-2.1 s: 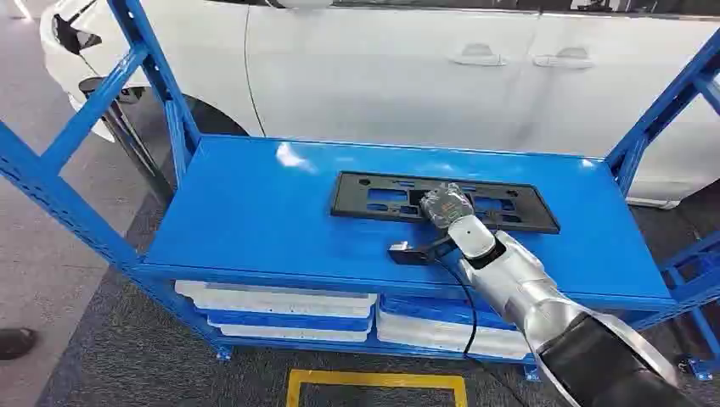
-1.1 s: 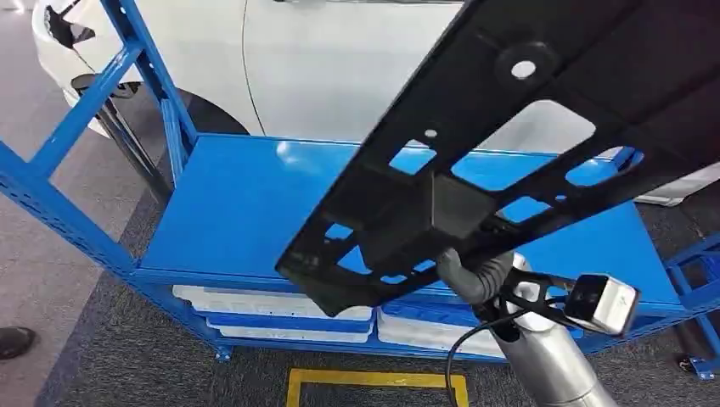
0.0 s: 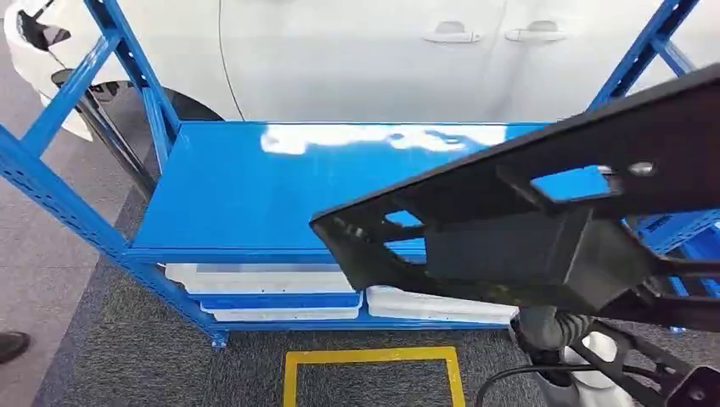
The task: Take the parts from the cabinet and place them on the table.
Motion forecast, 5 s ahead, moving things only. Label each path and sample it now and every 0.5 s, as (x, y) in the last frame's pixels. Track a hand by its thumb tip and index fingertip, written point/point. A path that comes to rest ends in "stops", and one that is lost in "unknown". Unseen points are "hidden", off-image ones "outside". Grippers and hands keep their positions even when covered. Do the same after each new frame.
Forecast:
black license plate holder: (546, 214) (526, 230) (524, 217) (527, 188) (521, 168) (511, 166) (506, 171) (521, 186) (534, 287) (542, 268) (549, 249)
right robot hand: (528, 304)/(571, 209) (491, 325)/(478, 234) (478, 318)/(475, 224) (460, 305)/(472, 223) (444, 290)/(469, 222) (435, 285)/(462, 224) (433, 295)/(452, 228) (444, 314)/(462, 239) (503, 362)/(498, 265) (505, 350)/(504, 263) (506, 339)/(509, 260)

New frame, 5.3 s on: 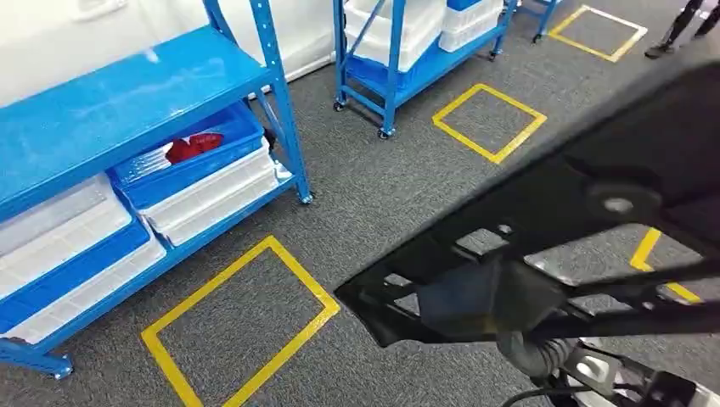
black license plate holder: (554, 237) (531, 199) (540, 244) (540, 242) (541, 233) (543, 219) (542, 203) (543, 200) (535, 187) (526, 177) (524, 177)
right robot hand: (507, 332)/(512, 259) (476, 301)/(492, 250) (506, 332)/(489, 245) (507, 334)/(487, 249) (508, 328)/(494, 249) (509, 317)/(507, 246) (507, 307)/(513, 243) (509, 307)/(515, 242) (498, 293)/(506, 232) (487, 286)/(497, 228) (484, 288)/(495, 229)

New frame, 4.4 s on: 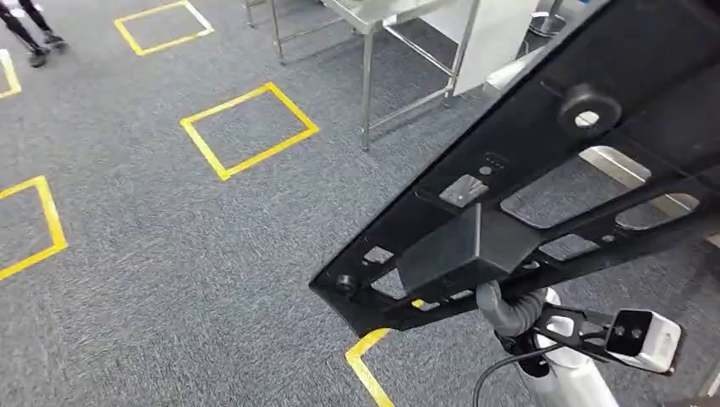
black license plate holder: (526, 177) (524, 177) (517, 172) (514, 154) (512, 152) (503, 162) (508, 162) (513, 161) stops
right robot hand: (487, 286)/(497, 228) (485, 287)/(496, 229) (481, 284)/(492, 225) (481, 261)/(493, 207) (476, 255)/(487, 202) (468, 266)/(479, 215) (471, 266)/(482, 215) (475, 266)/(486, 215) stops

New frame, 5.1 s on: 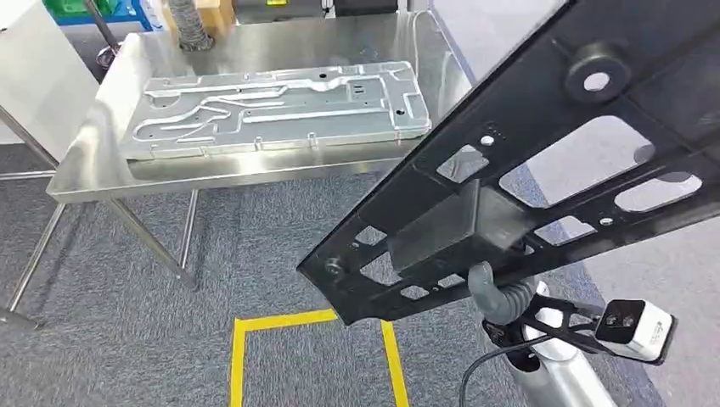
black license plate holder: (519, 163) (509, 175) (506, 180) (523, 156) (555, 77) (486, 102) (411, 153) (414, 184) (393, 207) (408, 206) (377, 203)
right robot hand: (479, 265)/(491, 214) (468, 276)/(480, 227) (462, 282)/(475, 234) (476, 259)/(484, 210) (511, 144)/(524, 105) (469, 139)/(472, 110) (416, 167)/(408, 145) (406, 196)/(396, 177) (388, 219)/(369, 195) (370, 171)/(370, 83) (585, 254)/(650, 188)

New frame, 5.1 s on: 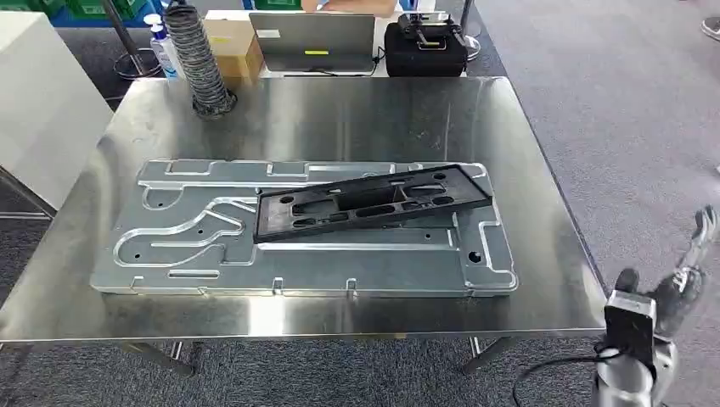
black license plate holder: (371, 202) (357, 179) (347, 155) (349, 127) (334, 101) (344, 80) (332, 64) (334, 49) (337, 33) (336, 25) (333, 22)
right robot hand: (628, 271)/(705, 209) (578, 345)/(634, 297) (539, 404)/(576, 368) outside outside outside outside outside outside outside outside

